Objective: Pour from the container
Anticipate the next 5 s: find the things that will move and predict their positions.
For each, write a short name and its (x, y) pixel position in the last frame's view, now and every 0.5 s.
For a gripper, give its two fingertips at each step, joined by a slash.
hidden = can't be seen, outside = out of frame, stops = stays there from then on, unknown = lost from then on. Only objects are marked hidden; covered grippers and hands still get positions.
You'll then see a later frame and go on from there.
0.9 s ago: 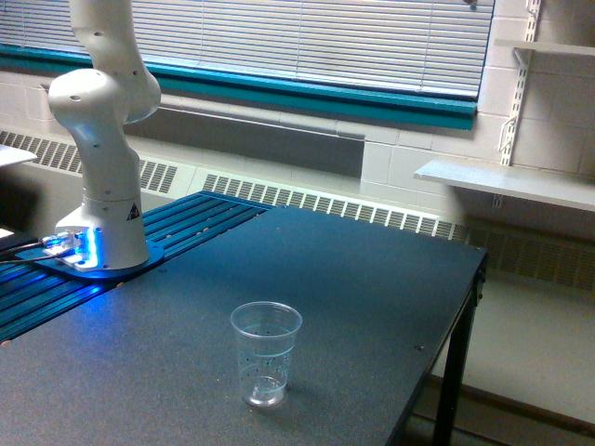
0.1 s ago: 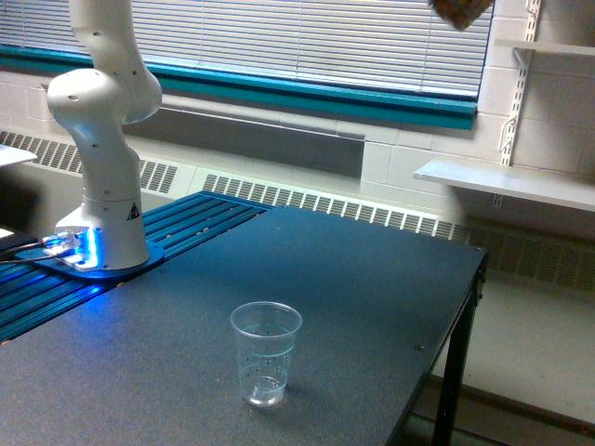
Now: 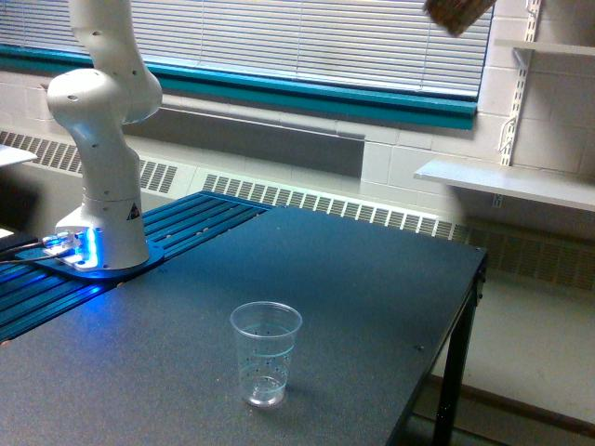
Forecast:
clear container of almonds: (462, 8) (424, 40) (360, 84) (305, 132) (263, 170) (234, 203) (221, 226) (212, 242) (204, 257) (208, 261) (212, 264)
gripper: outside (416, 39)/(419, 39) (350, 93)/(354, 93) (297, 137)/(301, 137) (252, 181)/(256, 181) (224, 210)/(229, 210) (211, 232)/(215, 232) (197, 248)/(201, 248) (196, 261)/(200, 261) (201, 267)/(205, 268) (207, 269)/(210, 269)

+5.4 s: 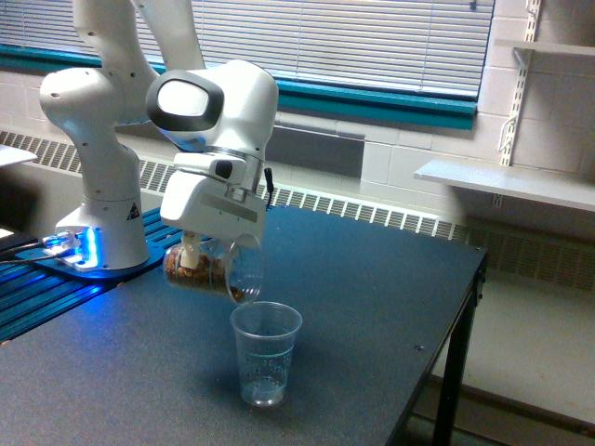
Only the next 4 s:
clear container of almonds: (215, 267) (219, 268) (224, 269) (227, 270) (226, 269) (225, 269) stops
gripper: (208, 269)/(211, 270) (210, 269)/(213, 270) (218, 269)/(221, 270) (222, 269)/(224, 271) (221, 268)/(223, 270) (219, 268)/(221, 269) stops

